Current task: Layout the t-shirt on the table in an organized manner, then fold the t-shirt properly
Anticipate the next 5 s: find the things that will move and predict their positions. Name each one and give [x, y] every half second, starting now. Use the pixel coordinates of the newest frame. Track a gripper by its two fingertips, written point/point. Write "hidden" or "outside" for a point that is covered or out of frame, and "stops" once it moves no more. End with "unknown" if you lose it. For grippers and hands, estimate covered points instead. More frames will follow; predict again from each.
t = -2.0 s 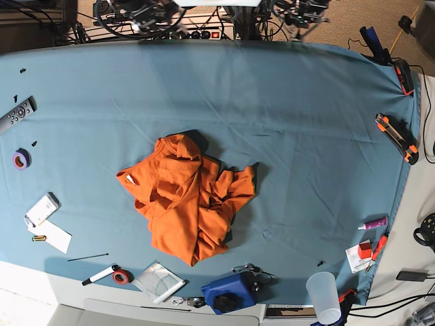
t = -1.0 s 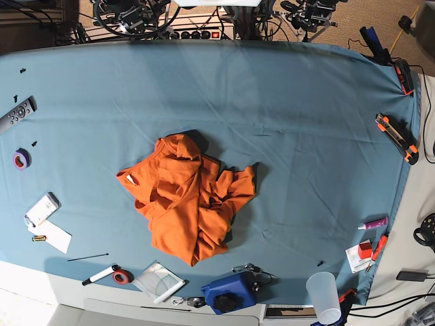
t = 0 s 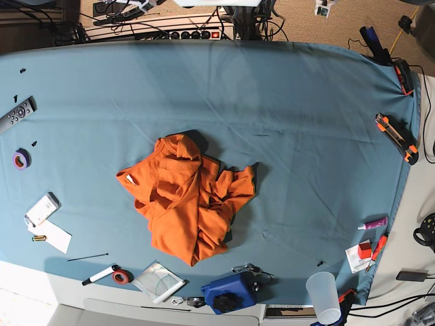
orange t-shirt: [186, 198] [186, 198] [186, 198] [186, 198] [186, 198] [186, 198] [186, 198] [186, 198] [186, 198] [182, 199] [171, 202]
robot's left gripper: [321, 2]/[321, 2] outside [363, 3]/[363, 3] [389, 45]/[389, 45] [361, 91]/[361, 91] [333, 116]/[333, 115] [340, 125]/[313, 117] [337, 131]/[310, 122] [338, 132]/[310, 124] [337, 138]/[310, 131] [336, 129]/[311, 122]
robot's right gripper: outside outside [138, 2]/[138, 2] [133, 39]/[133, 39] [131, 63]/[131, 63] [121, 68]/[120, 69] [119, 103]/[103, 111] [154, 134]/[140, 143] [179, 141]/[165, 148] [176, 160]/[176, 161] [79, 218]/[78, 218]

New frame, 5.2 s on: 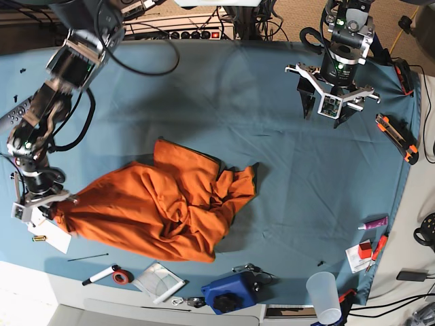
orange t-shirt: [167, 204] [167, 204] [166, 205] [166, 205] [166, 205] [164, 204] [155, 199] [148, 195] [148, 195] [148, 195] [152, 200]
robot's left gripper: [336, 130]/[311, 122] [336, 130]/[311, 122] [334, 144]/[308, 137] [333, 143]/[307, 137] [333, 143]/[307, 137] [333, 143]/[307, 137] [333, 143]/[307, 137] [299, 150]/[274, 137] [248, 160]/[229, 145] [221, 185]/[202, 174] [226, 183]/[224, 182]
robot's right gripper: [58, 214]/[58, 214] [38, 231]/[26, 225] [103, 210]/[90, 212] [154, 182]/[140, 190] [155, 183]/[141, 192] [137, 190]/[137, 190] [98, 172]/[97, 172] [51, 151]/[50, 151] [41, 169]/[40, 169] [51, 162]/[51, 162] [48, 173]/[48, 173]

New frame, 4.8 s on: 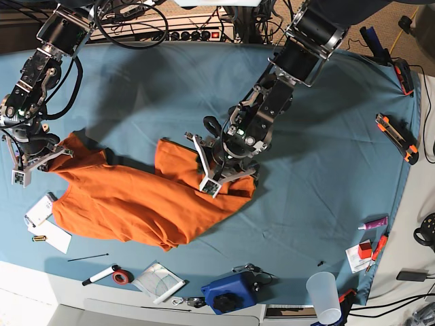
orange t-shirt: [148, 195] [160, 208] [162, 228] [165, 207] [190, 200] [194, 195] [196, 191] [198, 187] stops
robot's left gripper: [209, 179]/[201, 174] [274, 212]/[272, 211] [323, 251]/[321, 250] [326, 211]/[324, 210] [349, 178]/[339, 174] [355, 189]/[344, 185] [338, 164]/[319, 155] [328, 173]/[309, 163] [317, 202]/[296, 192] [286, 213]/[266, 200] [280, 213]/[260, 200]
robot's right gripper: [51, 162]/[51, 162] [23, 214]/[22, 214] [31, 234]/[30, 233] [35, 212]/[35, 212] [40, 207]/[39, 207] [49, 185]/[48, 185] [49, 183]/[49, 183] [51, 179]/[51, 179] [56, 178]/[55, 178] stops

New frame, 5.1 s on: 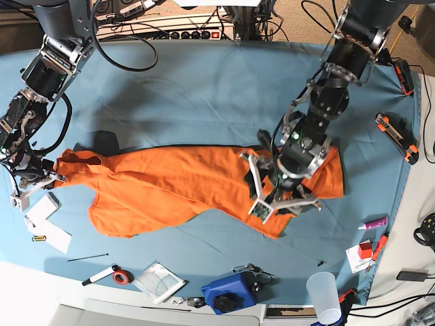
robot's left gripper: [277, 216]/[256, 203] [277, 218]/[256, 206] [277, 218]/[256, 206] [276, 218]/[256, 206] [276, 218]/[256, 206] [276, 218]/[256, 206] [272, 229]/[253, 217] [278, 248]/[262, 238] [287, 243]/[272, 234] [288, 230]/[273, 222] [273, 220]/[272, 219]

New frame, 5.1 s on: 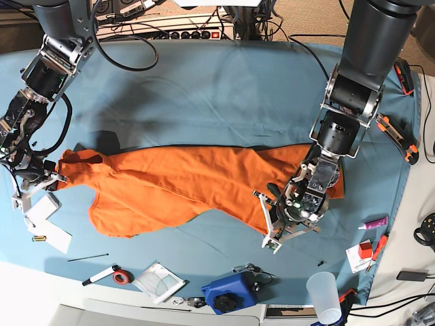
orange t-shirt: [200, 185] [201, 185] [201, 184] [201, 181] [201, 177] [203, 172] [208, 166] [207, 156] [203, 147] [201, 141] [201, 141]
robot's left gripper: [274, 220]/[273, 220] [272, 236]/[271, 235] [287, 230]/[285, 230] [289, 189]/[288, 188] [307, 159]/[305, 158] [306, 142]/[304, 141] [304, 110]/[303, 109] [305, 87]/[303, 86] [322, 76]/[321, 75] [323, 73]/[322, 72] [329, 89]/[309, 81]
robot's right gripper: [61, 181]/[60, 181] [59, 185]/[59, 185] [60, 188]/[60, 188] [67, 184]/[67, 184] [71, 178]/[70, 178] [78, 157]/[78, 157] [74, 161]/[74, 161] [72, 133]/[71, 133] [53, 97]/[52, 97] [56, 95]/[55, 95] [56, 95]/[55, 95]

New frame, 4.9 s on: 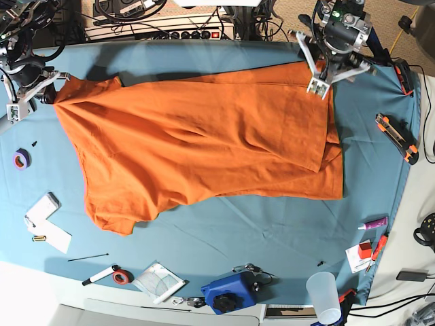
orange t-shirt: [201, 141] [201, 141] [201, 140] [200, 139] [200, 137] [203, 137] [210, 128] [206, 153] [190, 164] [175, 232] [163, 285]
robot's left gripper: [333, 81]/[313, 72] [318, 94]/[299, 85] [317, 98]/[315, 97] [317, 78]/[316, 77] [317, 81]/[316, 80] [330, 85]/[329, 85] [330, 63]/[329, 62] [335, 121]/[334, 121] [329, 186]/[327, 185] [326, 252]/[324, 252] outside
robot's right gripper: [56, 95]/[55, 95] [56, 94]/[55, 94] [56, 94]/[55, 94] [56, 96]/[55, 96] [60, 85]/[60, 85] [67, 85]/[67, 85] [68, 86]/[67, 86] [57, 136]/[56, 136] [54, 160]/[53, 160] [54, 215]/[53, 215] outside

